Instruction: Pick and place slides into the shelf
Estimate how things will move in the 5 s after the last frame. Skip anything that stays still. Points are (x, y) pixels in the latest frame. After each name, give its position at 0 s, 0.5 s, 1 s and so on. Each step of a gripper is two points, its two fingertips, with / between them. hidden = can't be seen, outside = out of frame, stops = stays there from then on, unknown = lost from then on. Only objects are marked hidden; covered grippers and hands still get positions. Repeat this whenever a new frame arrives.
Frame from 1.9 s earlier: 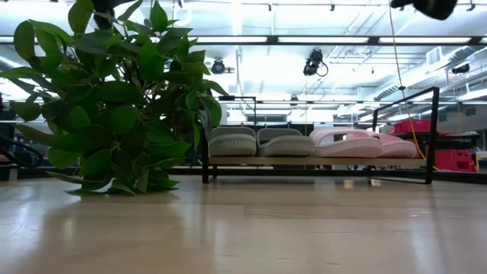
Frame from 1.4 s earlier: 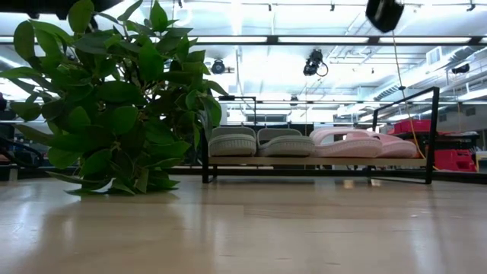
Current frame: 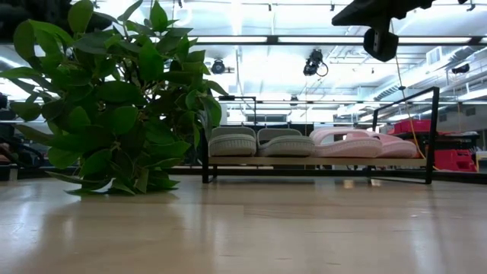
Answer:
left gripper: (113, 24)/(112, 21) (113, 27)/(112, 24) (112, 36)/(111, 33) (112, 46)/(110, 43) (111, 53)/(110, 49) stops
right gripper: (332, 24)/(333, 20) (331, 27)/(332, 22) (332, 29)/(333, 24) (333, 31)/(334, 26) (345, 33)/(346, 29) (374, 35)/(375, 31) (384, 36)/(385, 32) (387, 37)/(389, 33) (387, 44)/(389, 40) (387, 51)/(388, 47) (387, 58)/(388, 54)

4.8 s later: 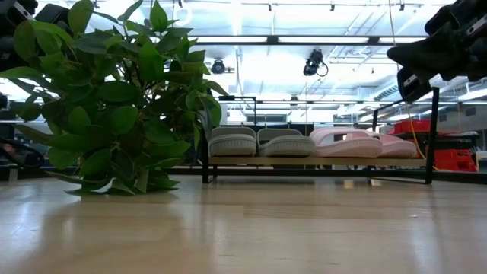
right gripper: (387, 55)/(388, 51) (387, 63)/(389, 59) stops

